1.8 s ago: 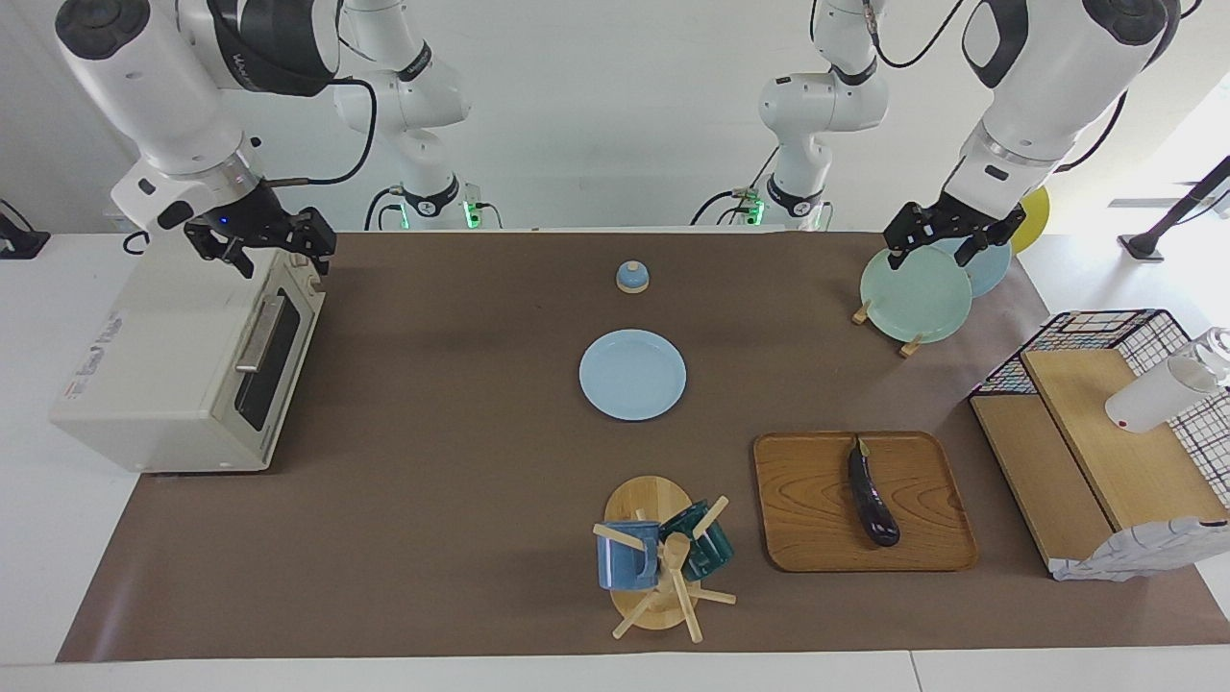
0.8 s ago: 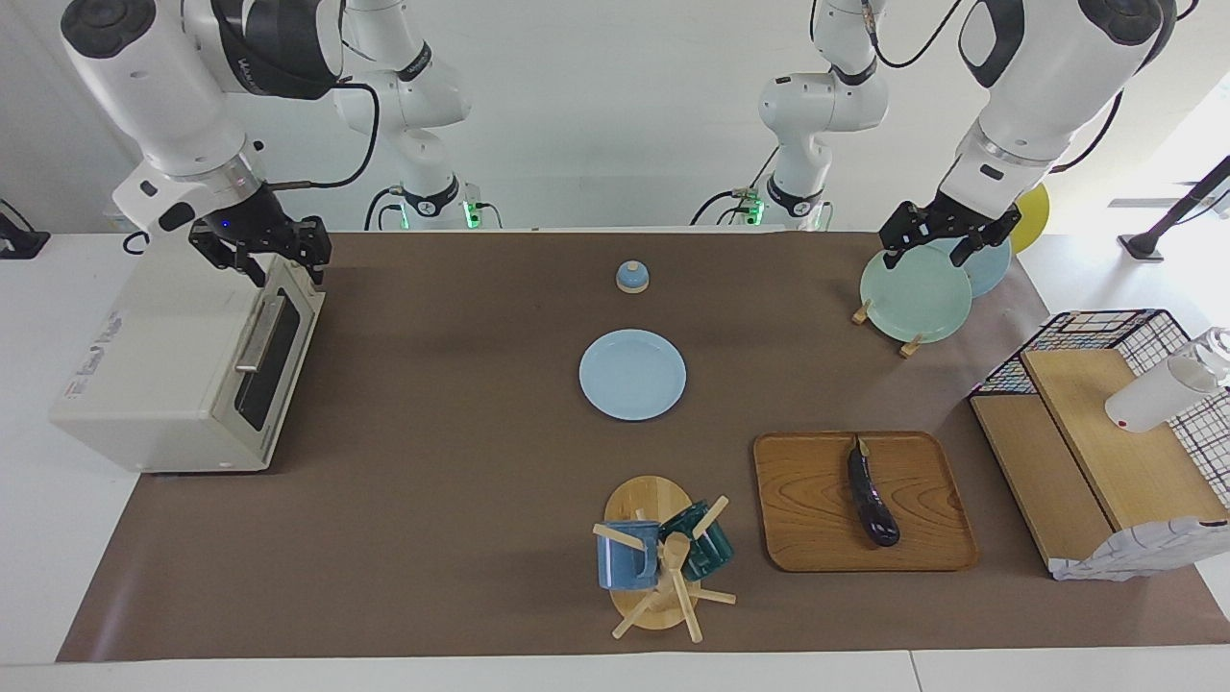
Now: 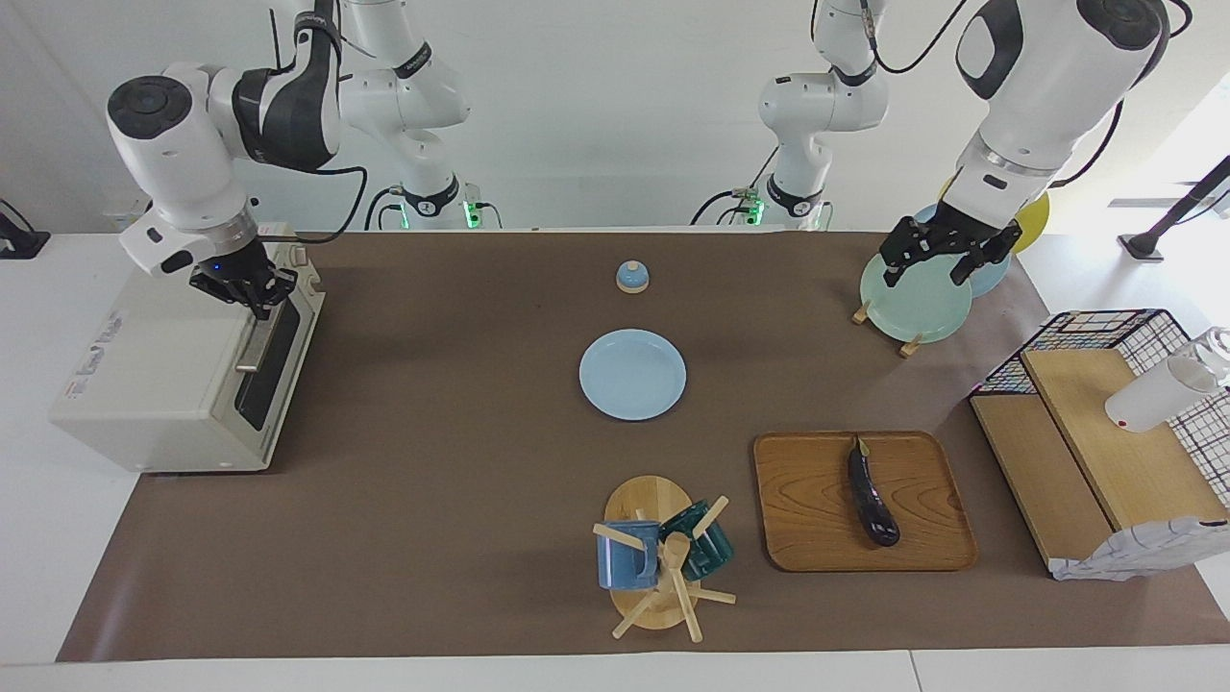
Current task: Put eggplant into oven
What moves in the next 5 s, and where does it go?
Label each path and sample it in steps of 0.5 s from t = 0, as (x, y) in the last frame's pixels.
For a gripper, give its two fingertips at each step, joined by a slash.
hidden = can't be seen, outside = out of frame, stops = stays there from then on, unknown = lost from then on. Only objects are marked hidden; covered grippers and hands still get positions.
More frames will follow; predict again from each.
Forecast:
dark purple eggplant: (873, 496) (873, 496) (873, 496) (873, 496) (872, 497) (869, 495) (846, 438) (783, 379) (702, 363) (641, 374) (623, 375)
toaster oven door: (273, 359) (274, 360) (289, 367) (306, 376) (320, 383) (328, 387) stops
robot's left gripper: (894, 281)/(956, 279) (874, 379)/(932, 376) (857, 454)/(912, 454) (843, 489)/(898, 492) (849, 492)/(885, 495) (857, 495)/(876, 496) (834, 439)/(853, 439) (736, 349)/(756, 350) (655, 363)/(673, 364) (623, 376)/(640, 377) (619, 378)/(653, 381)
robot's right gripper: (259, 313)/(260, 313) (261, 322)/(261, 323) (304, 336)/(304, 336) (358, 363)/(358, 363) (375, 378)/(376, 378) (386, 391)/(386, 391) (389, 397)/(389, 397) (376, 389)/(397, 391) (351, 368)/(410, 370) (375, 362)/(434, 358) (433, 353)/(494, 343)

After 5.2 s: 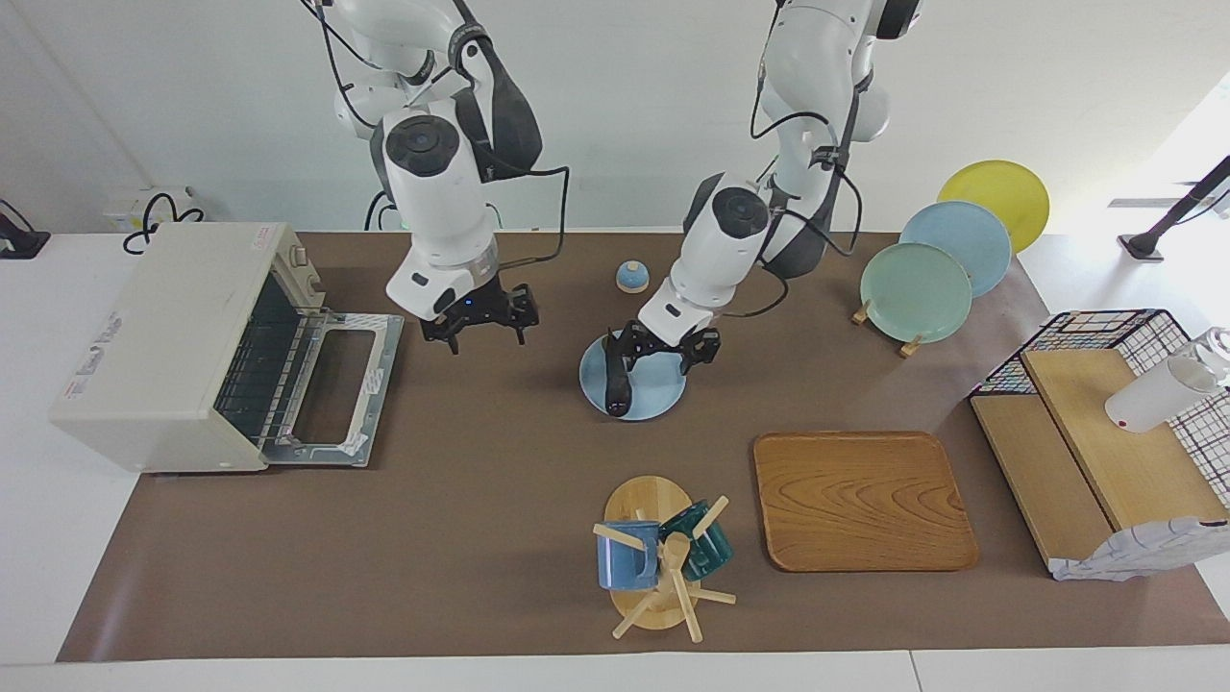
dark purple eggplant: (617, 375) (617, 375) (617, 375) (617, 375) (614, 372) (554, 374) (310, 368) (267, 377) (244, 380) stops
light blue plate: (632, 373) (632, 373) (632, 373) (632, 373) (629, 371) (572, 371) (333, 366) (290, 373) (270, 375) stops
robot's left gripper: (630, 372)/(678, 375) (776, 358)/(831, 351) (875, 310)/(934, 309) (874, 282)/(935, 281) (881, 282)/(945, 280) (879, 283)/(943, 281) (875, 284)/(938, 282) (875, 283)/(938, 282) (875, 283)/(938, 282) (874, 270)/(937, 269) (875, 266)/(938, 265)
robot's right gripper: (456, 349)/(517, 340) (579, 339)/(636, 337) (662, 365)/(712, 363) (666, 373)/(691, 372) (667, 367)/(669, 367) (530, 367)/(532, 367) (384, 346)/(385, 346) (335, 355)/(336, 355) (318, 355)/(319, 355) (320, 358)/(353, 350) (408, 377)/(412, 376)

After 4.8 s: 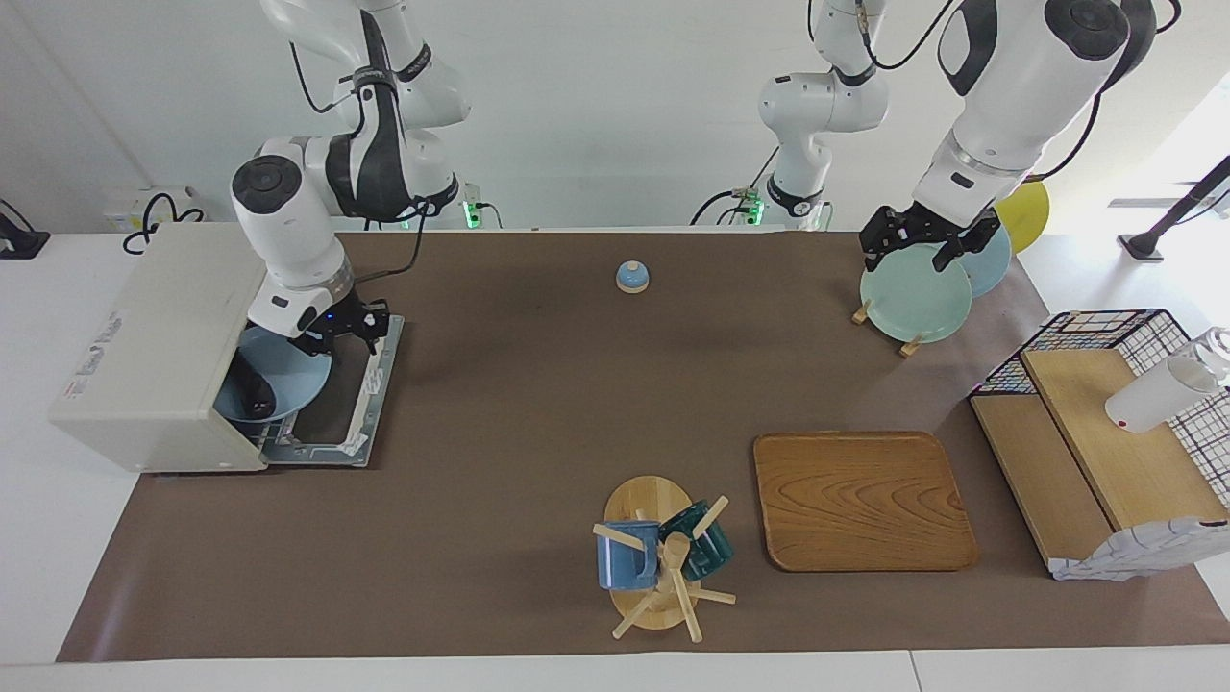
light blue plate: (273, 373) (273, 373) (273, 373) (272, 373) (249, 367) (233, 369) stops
toaster oven door: (332, 388) (332, 388) (332, 388) (331, 388) (306, 374) (274, 361) stops
robot's right gripper: (369, 365)/(392, 359) (412, 394)/(413, 393) (394, 396)/(394, 395) (389, 394)/(389, 394) (328, 365)/(328, 365) (269, 344)/(270, 344) (260, 303)/(260, 303) (285, 300)/(306, 296) (249, 295)/(318, 283) (244, 288)/(313, 279) (237, 272)/(308, 265)

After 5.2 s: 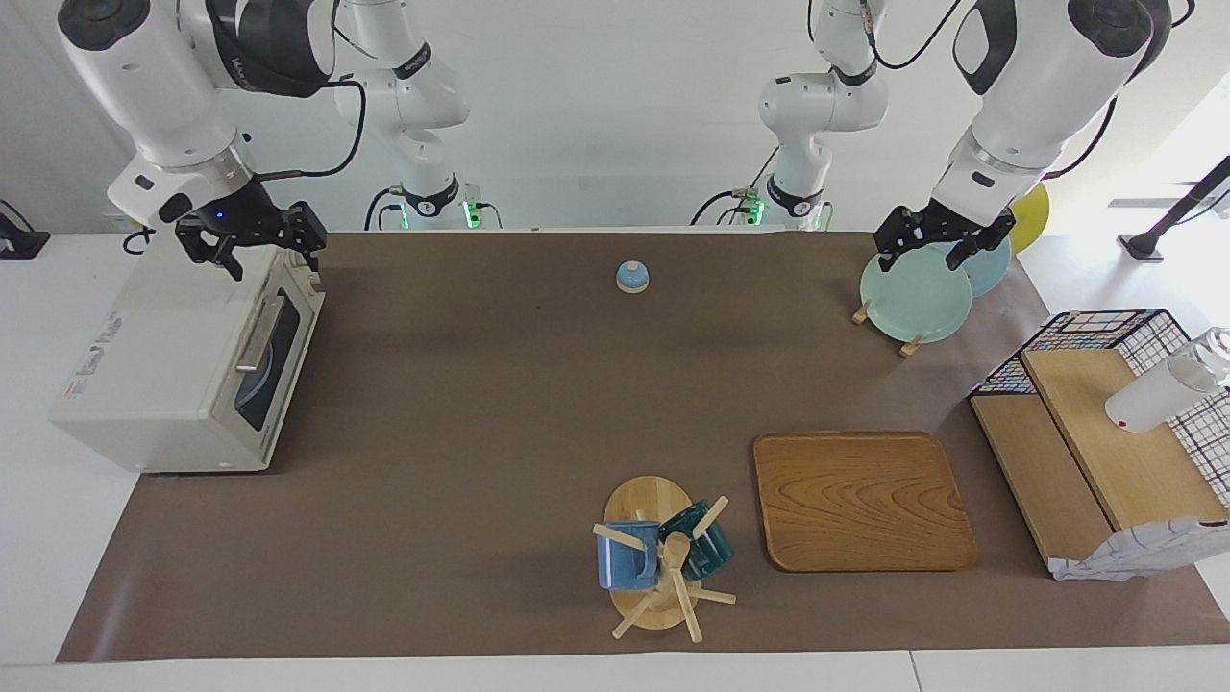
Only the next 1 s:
robot's right gripper: (238, 272)/(309, 264) (263, 272)/(333, 266) (264, 272)/(333, 266)

